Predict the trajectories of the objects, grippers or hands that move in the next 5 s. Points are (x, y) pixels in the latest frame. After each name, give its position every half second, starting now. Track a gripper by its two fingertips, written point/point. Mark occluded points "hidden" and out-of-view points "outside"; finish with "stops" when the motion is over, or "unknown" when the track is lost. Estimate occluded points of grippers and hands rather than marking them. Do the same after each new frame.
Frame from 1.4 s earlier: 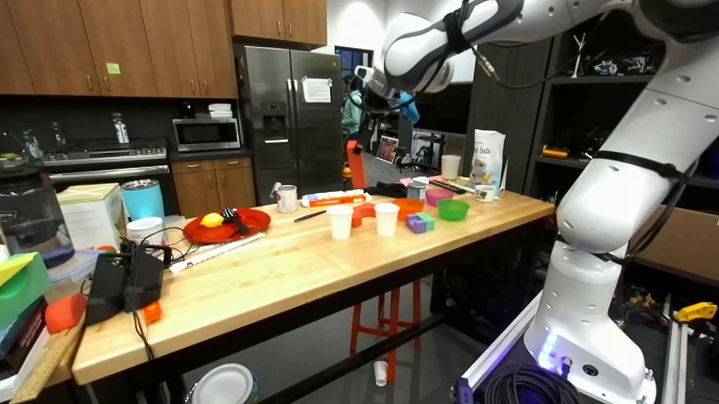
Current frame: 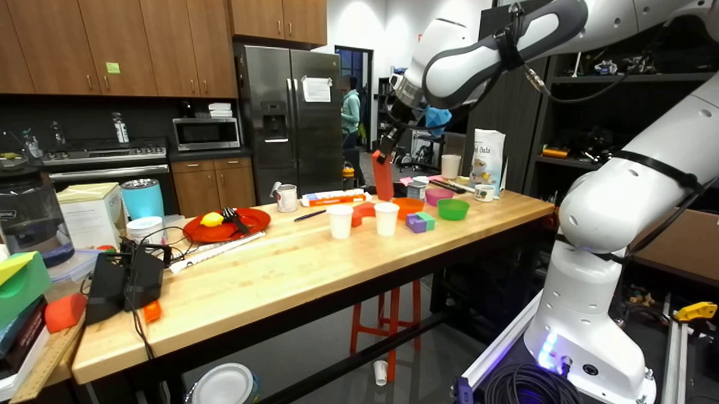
long red block: (383, 177) (384, 182) (381, 187) (378, 193) (370, 204) (363, 226) (361, 233) stops
gripper: (384, 159)/(379, 164) (387, 164)/(382, 169) (381, 168)/(376, 174) (379, 173)/(374, 179) (370, 184)/(364, 188) (370, 187)/(358, 194) (372, 185)/(357, 193) (380, 180)/(367, 190) (414, 145)/(399, 159) (425, 142)/(404, 156) (419, 190)/(390, 196)

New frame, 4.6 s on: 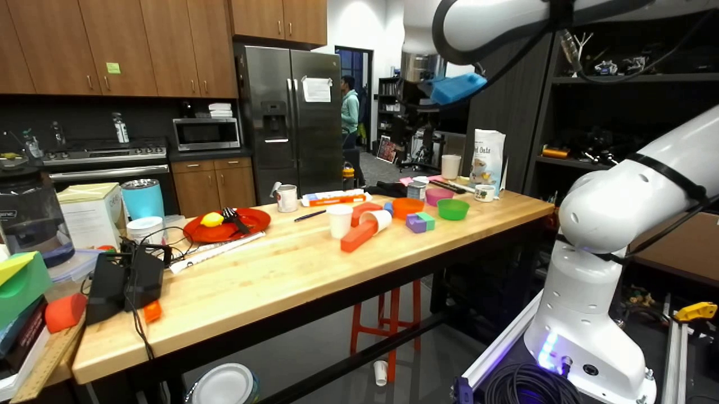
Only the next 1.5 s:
gripper: (425, 149)/(402, 161) (417, 200)/(386, 205) (419, 229)/(380, 231) (439, 229)/(394, 233)

